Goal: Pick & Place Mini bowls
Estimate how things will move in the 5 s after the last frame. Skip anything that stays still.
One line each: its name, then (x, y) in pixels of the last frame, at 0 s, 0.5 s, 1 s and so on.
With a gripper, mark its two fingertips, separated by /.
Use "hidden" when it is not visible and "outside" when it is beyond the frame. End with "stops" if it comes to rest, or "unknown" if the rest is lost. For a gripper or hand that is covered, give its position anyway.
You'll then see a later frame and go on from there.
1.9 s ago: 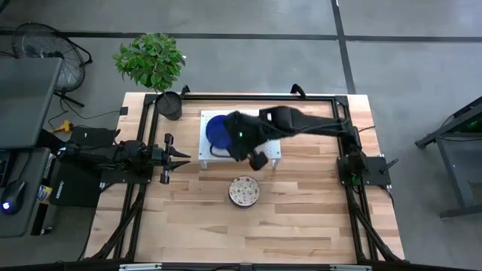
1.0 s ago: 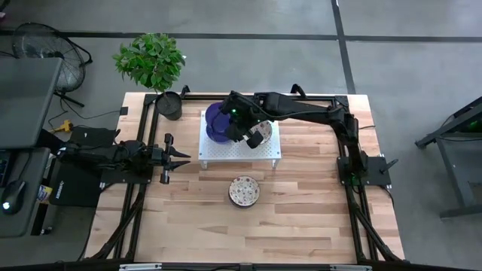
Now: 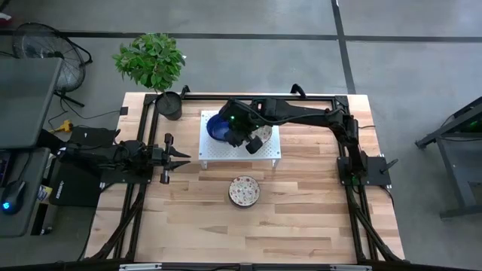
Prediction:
right gripper: (228, 132)/(232, 137) (226, 131)/(234, 140) (228, 135)/(235, 145) (233, 159)/(238, 169) (238, 183)/(241, 195) (241, 198)/(243, 209) (242, 204)/(243, 215) (242, 202)/(244, 213) (242, 201)/(243, 211) stops

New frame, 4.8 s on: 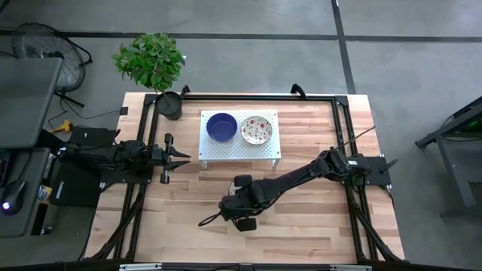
white patterned bowl: (244, 191) (241, 190) (239, 190) (239, 192) (238, 194) (237, 196) (236, 198) (234, 199) (233, 198) (233, 193) (233, 193)

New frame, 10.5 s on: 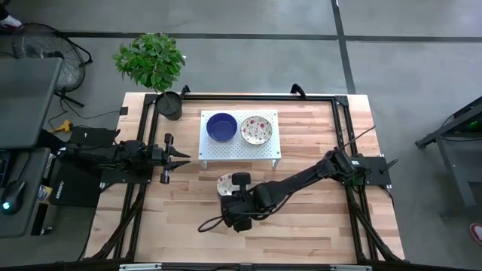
white patterned bowl: (232, 187) (229, 188) (227, 190) (227, 191) (227, 192) (227, 189) (227, 177) (229, 154) (240, 131) (255, 117) (257, 120)
right gripper: (236, 198)/(237, 201) (235, 198)/(235, 201) (234, 199)/(234, 202) (234, 201)/(235, 204) (235, 202)/(236, 205) (236, 198)/(237, 201) (237, 186)/(239, 189) (241, 163)/(242, 166) (249, 141)/(251, 144) (261, 129)/(261, 132) (261, 132)/(261, 135)

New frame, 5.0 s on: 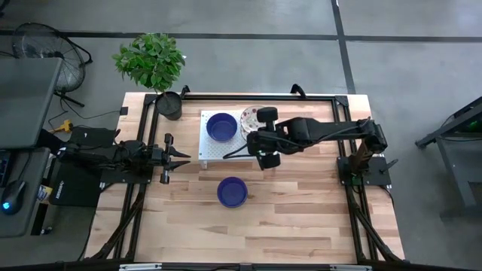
right gripper: (261, 132)/(261, 135) (260, 137)/(261, 140) (259, 139)/(260, 142) (260, 139)/(261, 142) (261, 139)/(261, 142) (259, 139)/(260, 142) (258, 140)/(258, 145) (258, 139)/(258, 147) (258, 138)/(258, 148) (259, 138)/(260, 149) (264, 143)/(265, 154)

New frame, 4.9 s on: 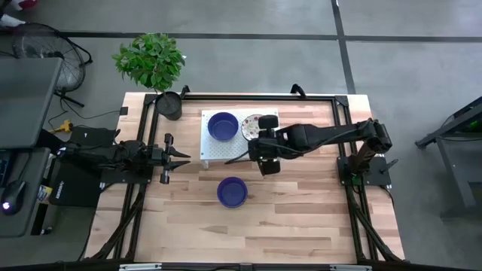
right gripper: (264, 139)/(264, 151) (264, 157)/(266, 169) (249, 172)/(251, 183) (234, 187)/(237, 198) (220, 202)/(222, 212) (220, 206)/(222, 216) (222, 221)/(226, 230) (231, 215)/(236, 224) (227, 207)/(233, 216) (233, 202)/(237, 212) (236, 200)/(242, 209)

